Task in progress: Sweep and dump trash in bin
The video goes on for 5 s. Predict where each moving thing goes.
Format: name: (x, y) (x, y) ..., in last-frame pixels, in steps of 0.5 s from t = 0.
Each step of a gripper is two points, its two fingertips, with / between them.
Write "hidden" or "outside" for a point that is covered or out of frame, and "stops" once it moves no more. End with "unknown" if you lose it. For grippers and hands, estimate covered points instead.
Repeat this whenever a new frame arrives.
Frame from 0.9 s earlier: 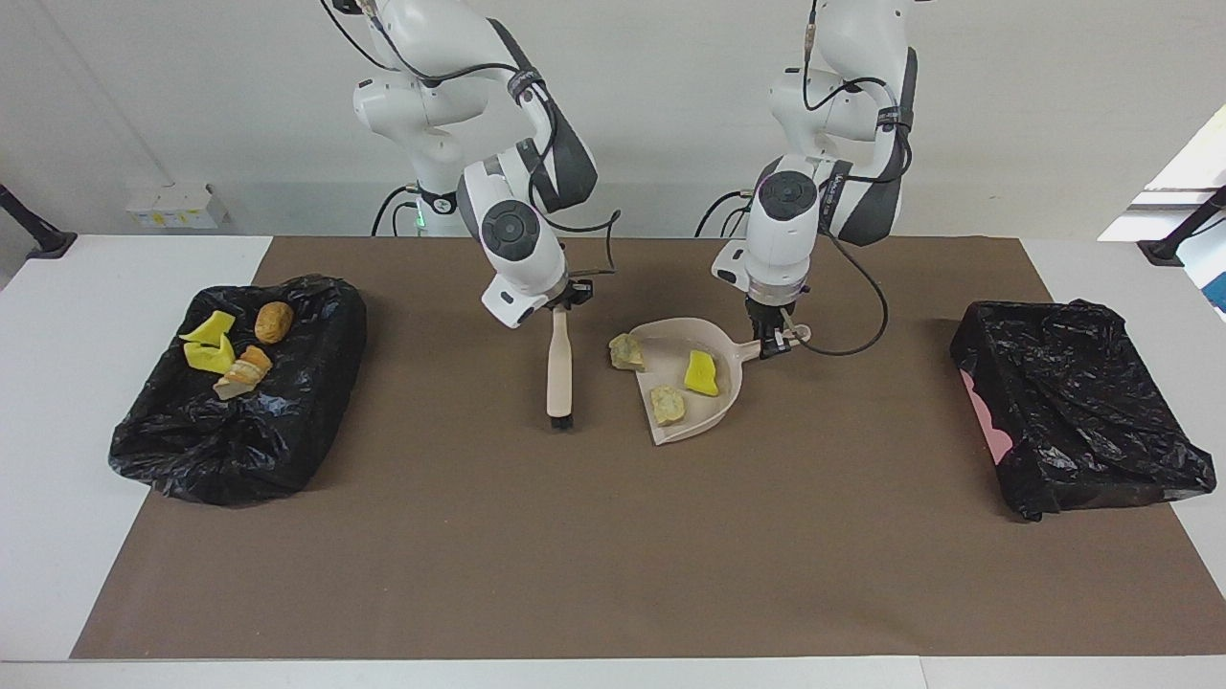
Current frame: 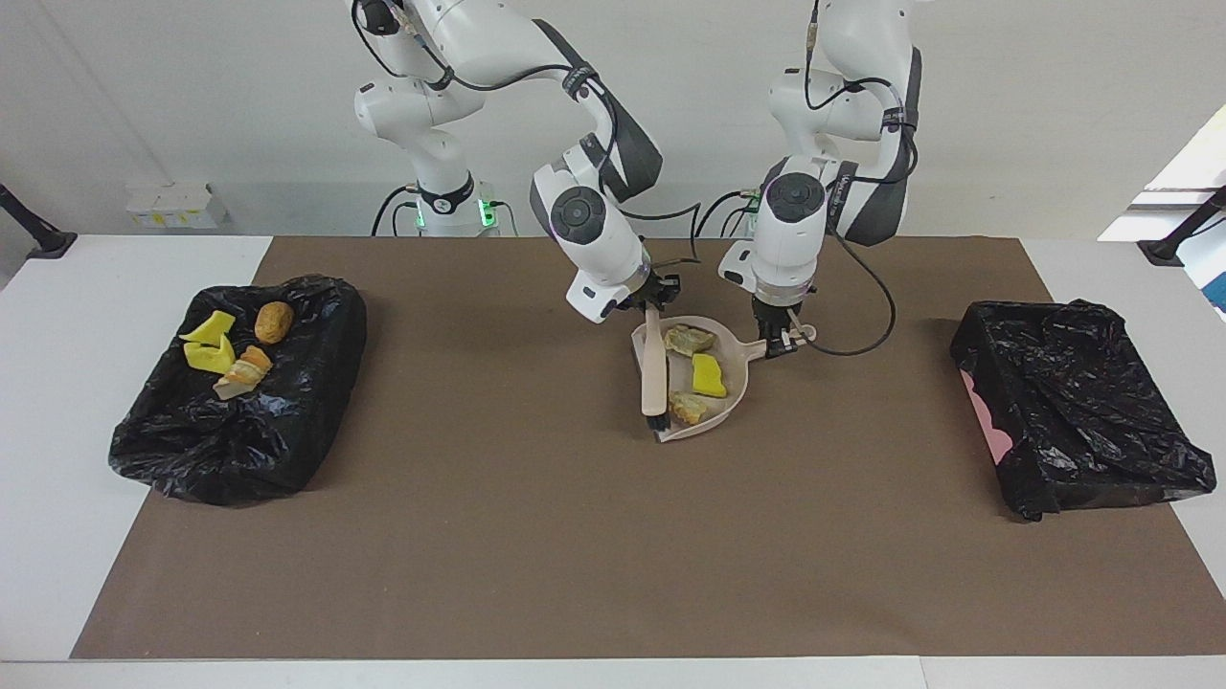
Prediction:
beige hand brush: (653, 369) (625, 365) (619, 350) (641, 328) (655, 314) stops
beige dustpan: (693, 375) (728, 376) (812, 357) (940, 322) (1046, 317) (1170, 334) (1182, 313) (1158, 300) (1022, 333) (895, 377) (784, 436)
pale bread piece: (688, 339) (717, 340) (796, 321) (917, 287) (1019, 284) (1089, 312) (1068, 325) stops
yellow sponge piece: (707, 375) (741, 376) (825, 357) (954, 322) (1063, 316) (1138, 344) (1103, 363) (1092, 369) stops
striped croissant piece: (688, 408) (722, 411) (806, 393) (934, 358) (1041, 352) (1084, 410) (1071, 427) stops
robot's left gripper: (765, 343)/(771, 356) (812, 339)/(820, 352) (941, 296)/(952, 310) (1082, 268)/(1096, 280) (1215, 263)/outside outside outside outside (1056, 245)/(1079, 252) (925, 288)/(946, 293) (777, 353)/(796, 357)
robot's right gripper: (647, 309)/(660, 307) (604, 303)/(618, 301) (610, 288)/(624, 287) (640, 270)/(653, 270) (646, 271)/(658, 271) (633, 268)/(670, 268) (599, 272)/(650, 268) (521, 278)/(577, 270) (428, 302)/(490, 289) (352, 310)/(418, 302) (324, 308)/(390, 306)

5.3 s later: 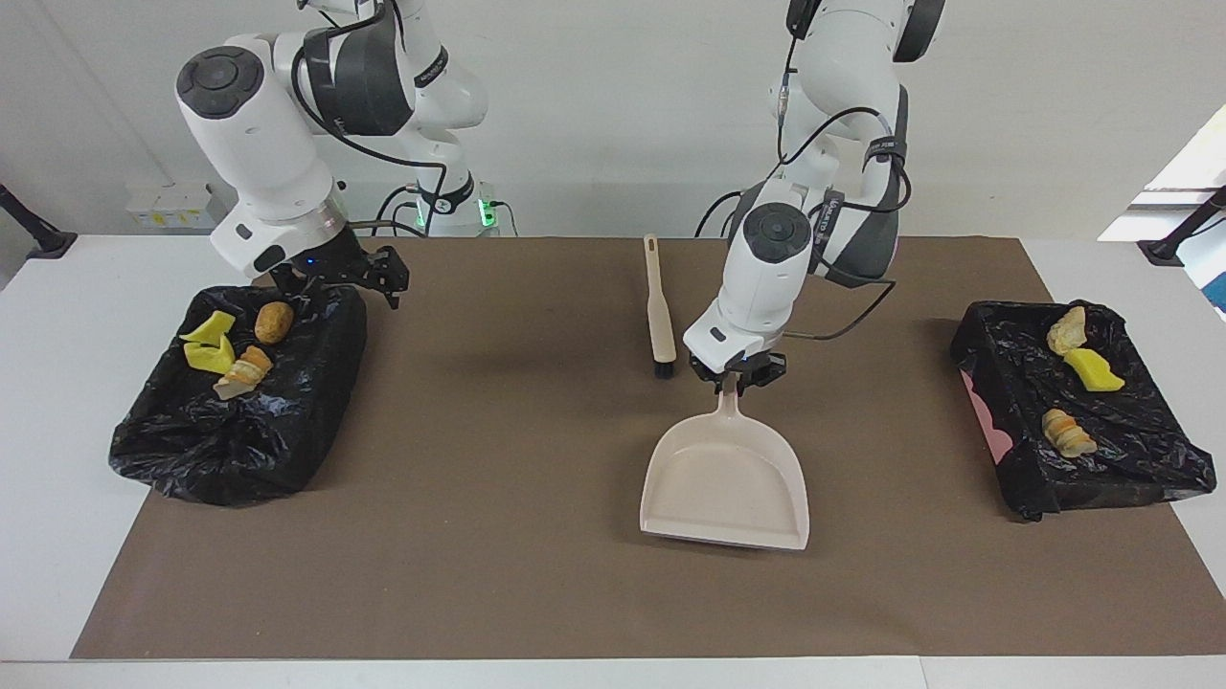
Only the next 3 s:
beige dustpan: (724, 475) (718, 497) (704, 499) stops
robot's left gripper: (720, 390)/(739, 392) (686, 422)/(704, 421) (670, 422)/(717, 419) (736, 398)/(794, 398) (873, 338)/(936, 337) (947, 273)/(1014, 272) (958, 246)/(1029, 252)
robot's right gripper: (327, 308)/(393, 306) (276, 290)/(342, 293) (291, 283)/(357, 284) (291, 283)/(357, 285) (291, 283)/(357, 285) (290, 284)/(357, 286) (285, 271)/(352, 273)

